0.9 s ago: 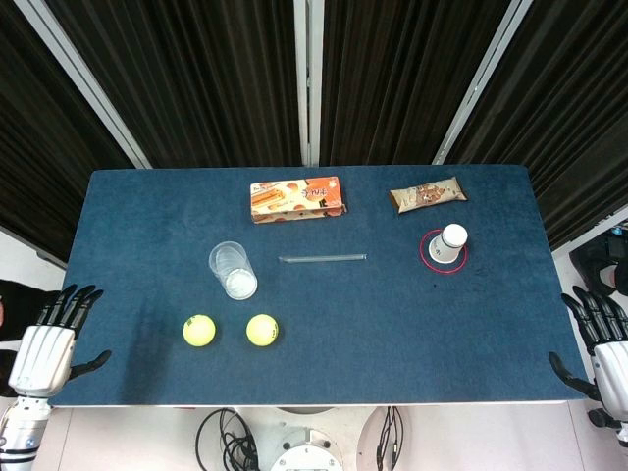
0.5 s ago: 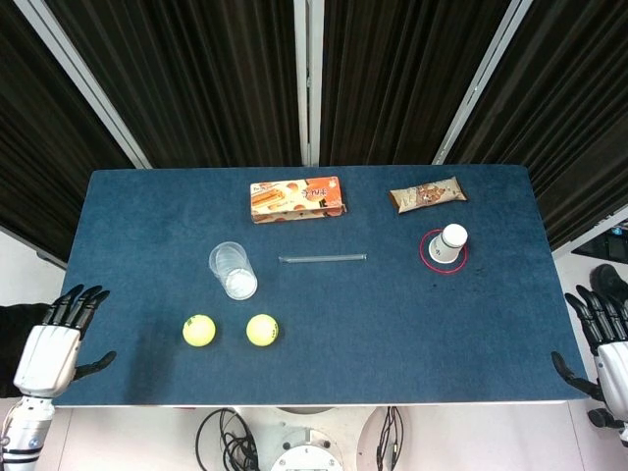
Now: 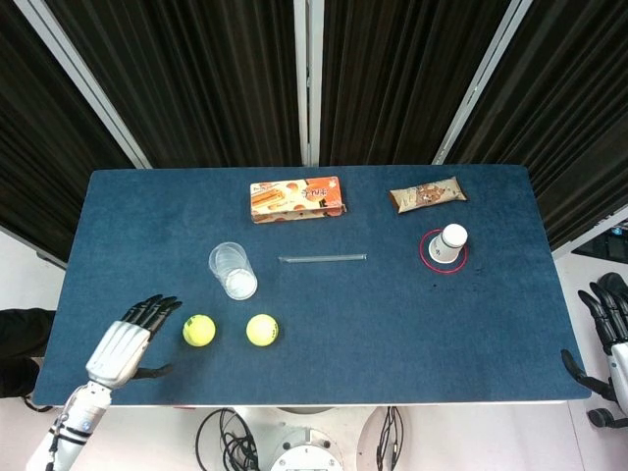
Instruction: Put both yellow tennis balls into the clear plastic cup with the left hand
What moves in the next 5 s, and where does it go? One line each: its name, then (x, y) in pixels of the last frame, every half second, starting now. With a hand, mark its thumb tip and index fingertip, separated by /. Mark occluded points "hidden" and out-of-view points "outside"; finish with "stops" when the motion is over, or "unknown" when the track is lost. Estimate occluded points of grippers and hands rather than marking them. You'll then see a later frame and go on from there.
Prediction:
yellow tennis ball: (199, 331) (199, 331) (198, 332) (192, 319) (180, 275) (209, 259) (226, 261) (235, 279) stops
left robot hand: (172, 366)/(182, 302) (186, 363)/(199, 305) (197, 357)/(209, 311) (196, 338)/(202, 304) (190, 293)/(190, 258) (216, 276)/(219, 238) (225, 271)/(234, 222) (239, 303)/(259, 253) (245, 346)/(270, 306) (251, 354)/(277, 318) (260, 349)/(281, 317)
right robot hand: (563, 350)/(579, 291) (569, 350)/(584, 290) (573, 349)/(589, 289) (575, 348)/(593, 289) (577, 347)/(595, 288) (579, 346)/(598, 287) (581, 345)/(598, 287) (577, 345)/(596, 287) (580, 348)/(598, 287) stops

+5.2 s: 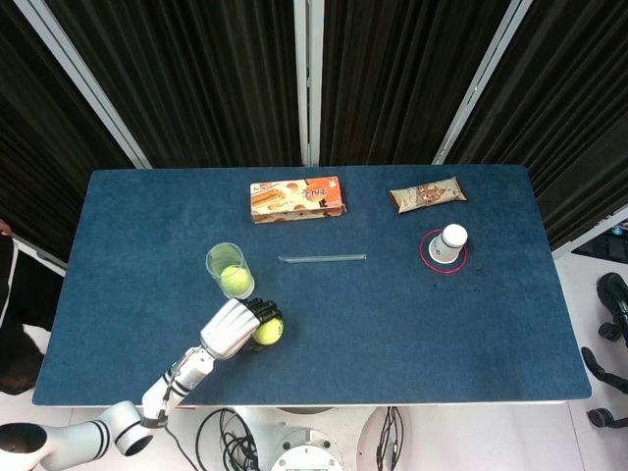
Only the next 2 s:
yellow tennis ball: (267, 329) (246, 273) (225, 256) (225, 256) (234, 265)
left robot hand: (263, 346)/(282, 316) (251, 290)/(258, 257) (231, 275)/(237, 238) (227, 275)/(235, 225) (213, 281)/(221, 229)

